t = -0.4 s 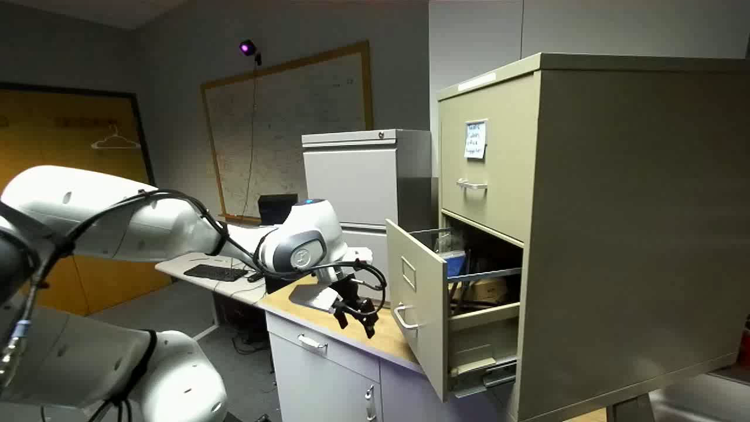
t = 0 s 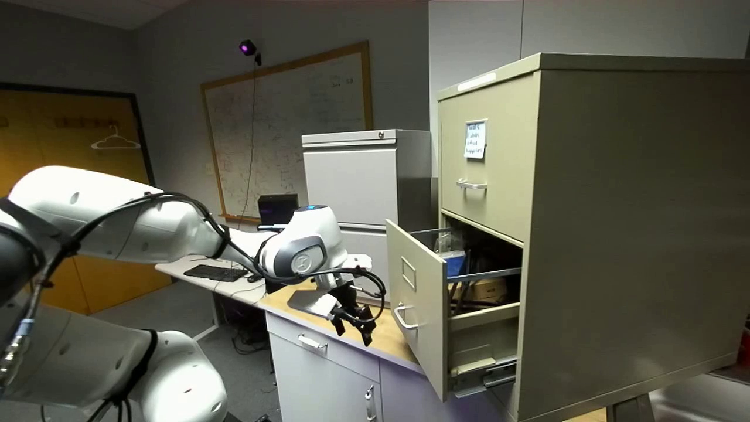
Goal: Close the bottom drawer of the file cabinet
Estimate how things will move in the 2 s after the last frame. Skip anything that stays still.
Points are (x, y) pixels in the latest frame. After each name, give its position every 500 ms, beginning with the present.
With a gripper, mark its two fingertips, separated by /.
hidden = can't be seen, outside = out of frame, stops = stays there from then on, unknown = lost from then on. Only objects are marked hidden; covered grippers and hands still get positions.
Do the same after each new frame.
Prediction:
gripper: (369, 346)/(344, 337) (372, 338)/(355, 330) (389, 316)/(386, 313) (414, 312)/(414, 312) (420, 310)/(420, 310)

